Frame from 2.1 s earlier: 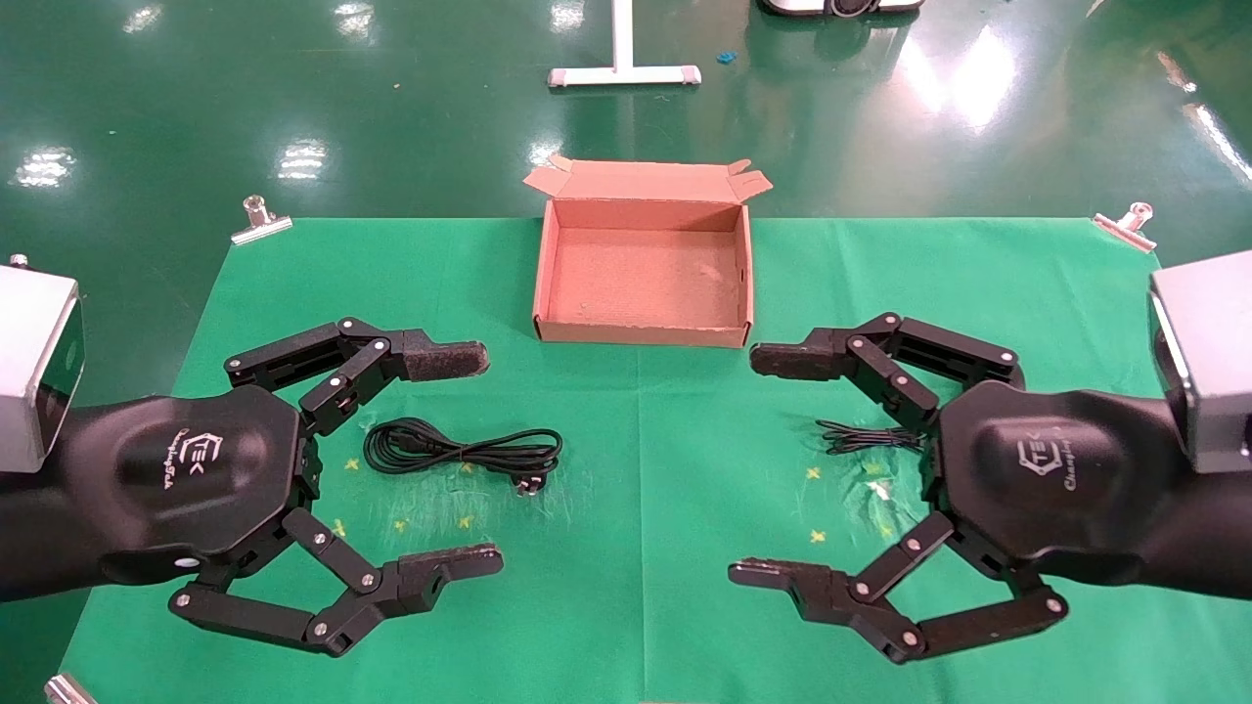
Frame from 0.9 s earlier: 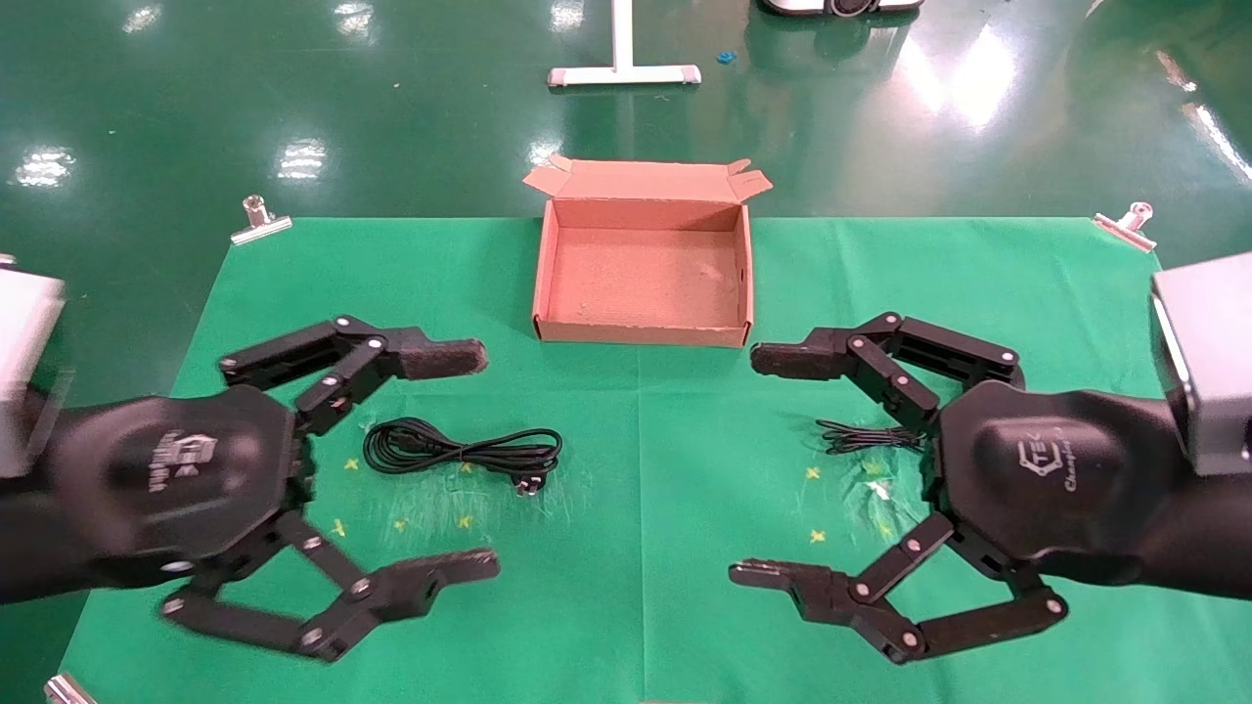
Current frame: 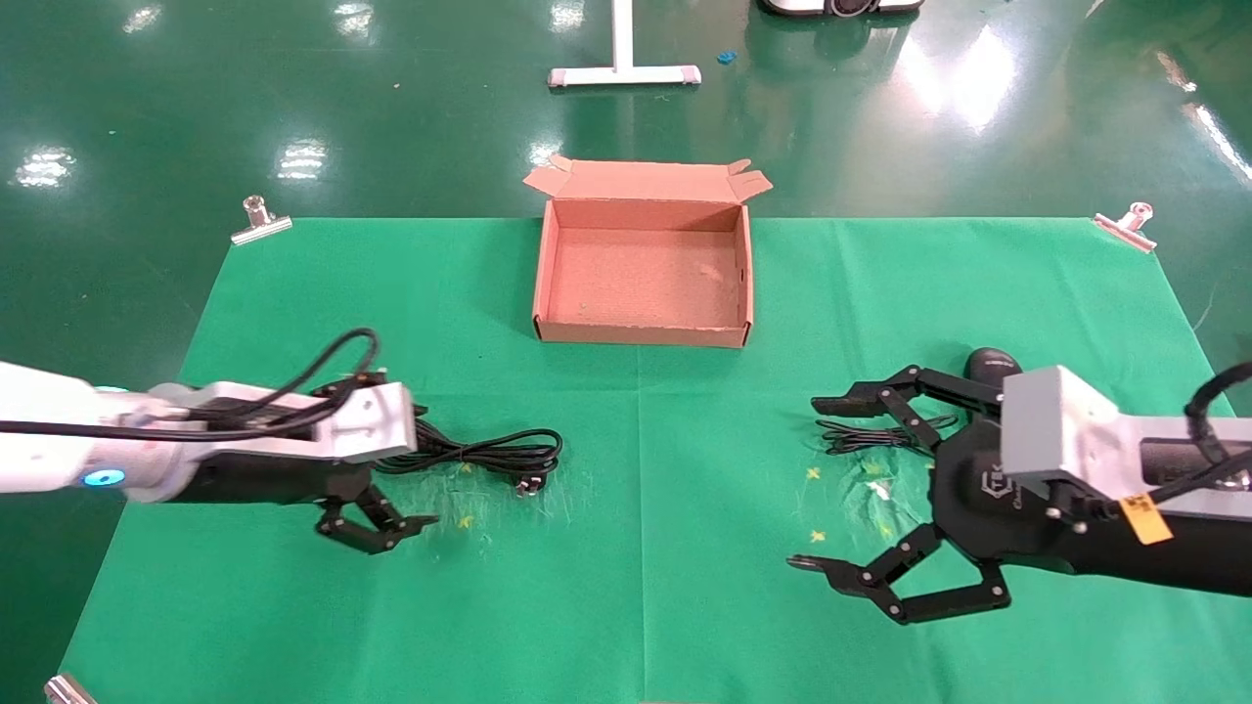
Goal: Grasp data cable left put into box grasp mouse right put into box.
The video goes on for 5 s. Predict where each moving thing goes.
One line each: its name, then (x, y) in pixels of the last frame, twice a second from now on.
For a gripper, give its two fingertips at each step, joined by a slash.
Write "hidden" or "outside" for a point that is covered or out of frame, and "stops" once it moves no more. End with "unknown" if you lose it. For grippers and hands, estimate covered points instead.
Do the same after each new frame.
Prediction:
robot's left gripper: (422, 523)/(419, 439) (452, 480)/(445, 403) (476, 469)/(467, 395) (485, 467)/(476, 392) (485, 466)/(476, 392) (485, 466)/(476, 392) (485, 466)/(476, 392) (485, 466)/(476, 393) (487, 459)/(480, 399) (489, 445)/(486, 414) (491, 429)/(489, 417)
robot's right gripper: (817, 544)/(834, 426) (826, 545)/(844, 427) (827, 547)/(845, 432) (841, 522)/(861, 421) (807, 449)/(827, 369) (828, 441)/(853, 370) (847, 442)/(874, 375) (851, 426)/(882, 362) (849, 427)/(875, 372) (851, 416)/(864, 385) (856, 396)/(860, 387)

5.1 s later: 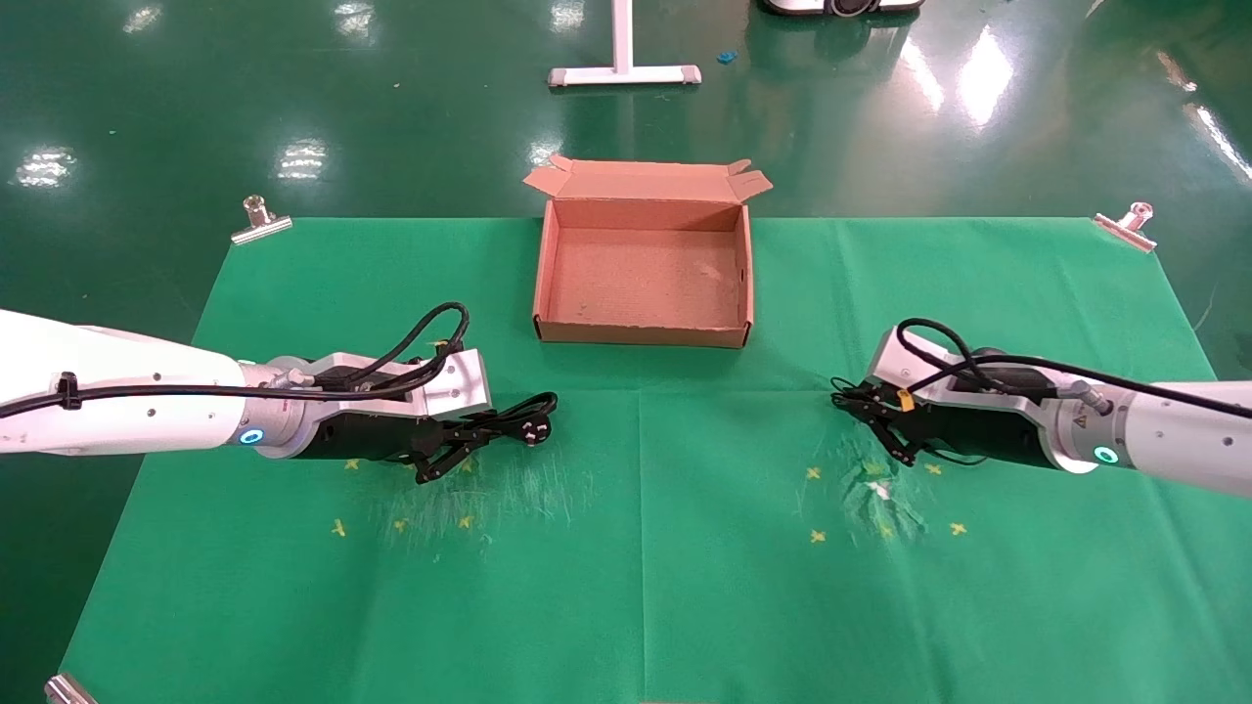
coiled black data cable: (464, 430) (528, 356) (614, 268) (632, 285) (650, 302) stops
black wired mouse: (986, 391) (976, 331) (963, 256) (956, 238) (950, 221) (741, 266) (599, 304) (636, 307) (628, 278) (614, 291) (607, 292)
robot's left gripper: (494, 419)/(493, 408) (568, 301)/(567, 290) (636, 276)/(636, 266) (675, 285)/(674, 275) (634, 249)/(633, 230) (545, 195)/(534, 148) (543, 208)/(527, 135) stops
robot's right gripper: (860, 380)/(863, 373) (927, 223)/(930, 218) (1027, 135)/(1032, 129) (1033, 105)/(1038, 99) (931, 21)/(935, 14) (659, 80)/(661, 73) (583, 151)/(585, 146) (562, 131)/(564, 125) (586, 134)/(588, 129) (623, 155)/(626, 150) (622, 158)/(632, 139)

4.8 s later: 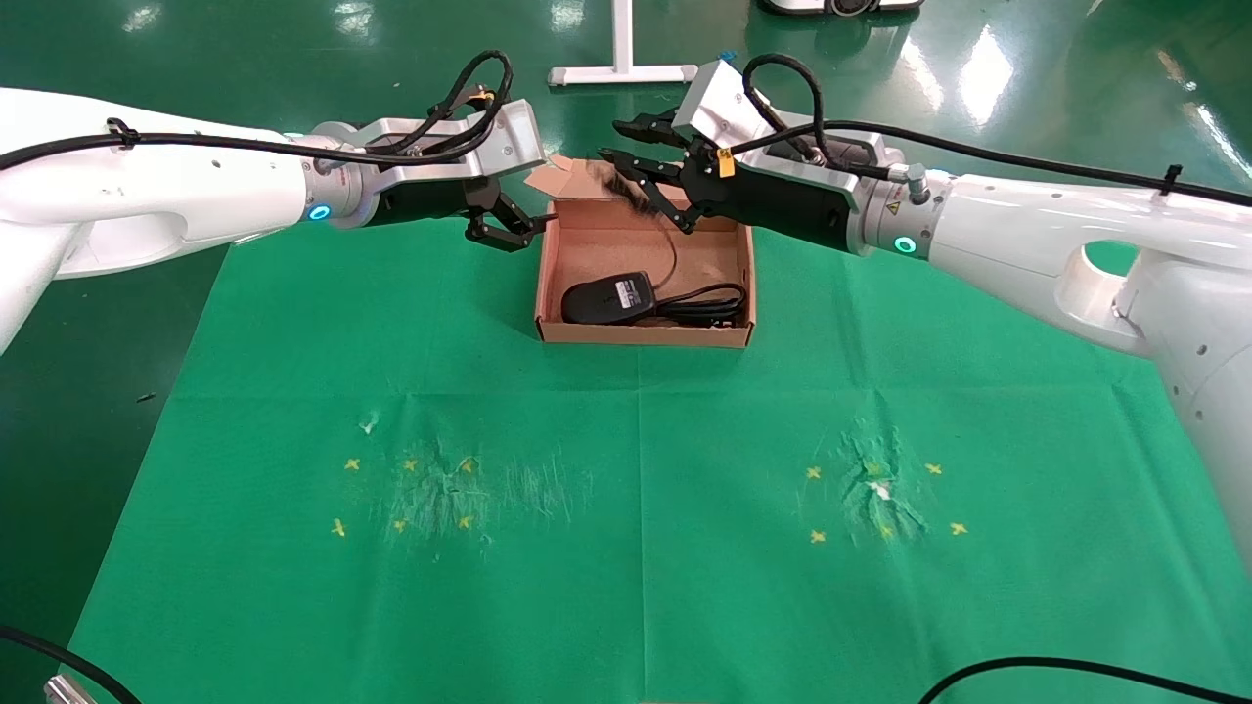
robot's left gripper: (542, 211)/(524, 132) (542, 211)/(524, 132) (549, 222)/(529, 143) (583, 275)/(553, 199) (591, 316)/(554, 235) (559, 376)/(525, 276) (490, 519)/(477, 367) (470, 566)/(465, 397) (477, 549)/(469, 387) stops
robot's right gripper: (621, 157)/(626, 146) (641, 156)/(661, 120) (693, 170)/(737, 100) (733, 231)/(783, 138) (755, 385)/(787, 262) (766, 545)/(778, 387) stops

